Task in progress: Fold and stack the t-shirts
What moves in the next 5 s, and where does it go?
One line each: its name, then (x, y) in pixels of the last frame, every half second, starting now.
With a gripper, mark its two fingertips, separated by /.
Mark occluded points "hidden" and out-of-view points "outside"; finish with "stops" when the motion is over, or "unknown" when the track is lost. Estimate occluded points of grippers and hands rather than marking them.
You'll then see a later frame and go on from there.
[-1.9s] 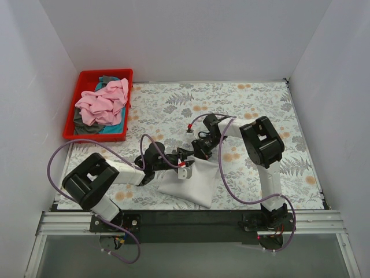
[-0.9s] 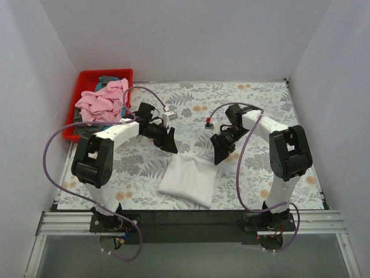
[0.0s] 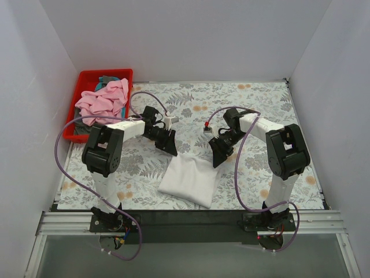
folded white t-shirt: (190, 180) (191, 180) (191, 180) (193, 180) (197, 173) (198, 162) (198, 162) (198, 163) (195, 159) (194, 157) (203, 155)
robot's left gripper: (175, 154)/(178, 155) (178, 152)/(178, 152) (177, 154)/(178, 154) (178, 154)/(179, 154) (177, 153)/(178, 153) (171, 142)/(174, 142) (186, 161)/(189, 161) (184, 179)/(187, 177) (179, 174)/(183, 171) (155, 129)/(164, 127) (145, 131)/(156, 129)
robot's right gripper: (213, 167)/(216, 163) (214, 167)/(216, 164) (217, 168)/(217, 168) (224, 175)/(224, 175) (223, 157)/(223, 157) (218, 143)/(222, 139) (207, 160)/(208, 159) (205, 178)/(206, 179) (216, 170)/(218, 170) (209, 152)/(217, 146) (192, 162)/(199, 154)

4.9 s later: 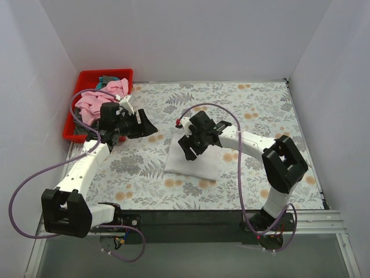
folded white t-shirt: (194, 157) (229, 148) (254, 142) (265, 139) (274, 136) (274, 131) (272, 118) (269, 108) (268, 100) (266, 95) (266, 94)
robot's left gripper: (146, 131)/(157, 129) (145, 131)/(156, 129) (146, 129)/(157, 128) (146, 128)/(157, 127) (144, 126)/(156, 125) (144, 126)/(156, 125) (144, 128)/(157, 127) (144, 129)/(157, 127) (142, 128)/(155, 126) stops
robot's right gripper: (187, 158)/(195, 150) (228, 154)/(235, 146) (276, 144)/(281, 136) (280, 132)/(293, 124) (270, 163)/(286, 161) (271, 152)/(287, 151) (269, 136)/(285, 136) (267, 124)/(282, 124) (265, 116)/(279, 117) (264, 110)/(278, 111) (263, 109)/(278, 109)

